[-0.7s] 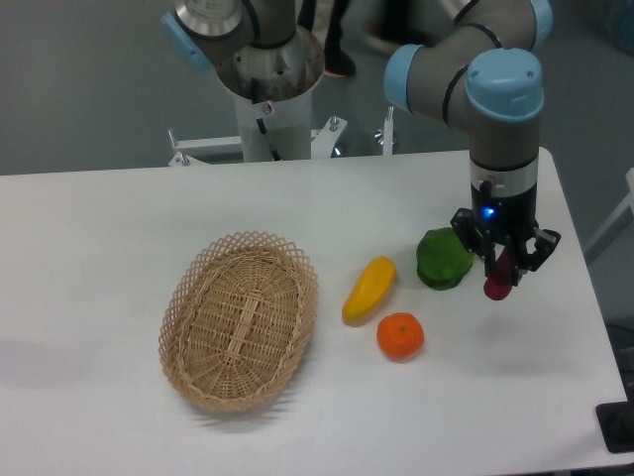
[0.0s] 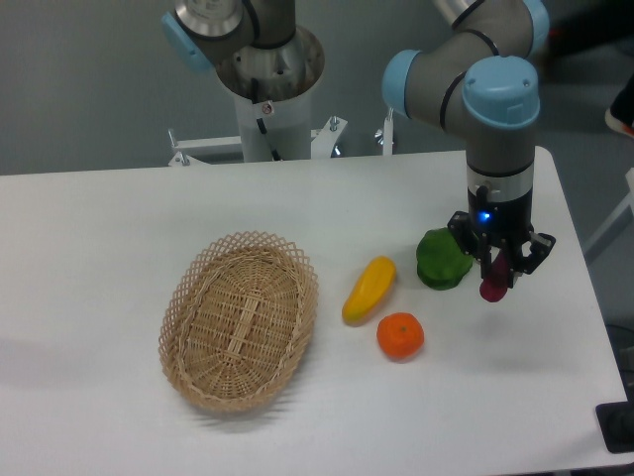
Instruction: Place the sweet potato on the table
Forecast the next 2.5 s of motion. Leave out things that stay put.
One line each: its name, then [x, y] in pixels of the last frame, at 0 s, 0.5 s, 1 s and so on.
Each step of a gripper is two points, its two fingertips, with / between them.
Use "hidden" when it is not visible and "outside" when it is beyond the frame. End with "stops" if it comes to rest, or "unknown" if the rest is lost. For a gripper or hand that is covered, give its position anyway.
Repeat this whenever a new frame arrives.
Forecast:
purple sweet potato: [496, 277] [493, 284] [484, 328] [462, 364] stops
gripper: [507, 282]/[489, 276] [503, 289]/[486, 283] [496, 332]/[479, 328] [472, 366]/[455, 362] [480, 368]/[447, 360] [525, 366]/[465, 356]

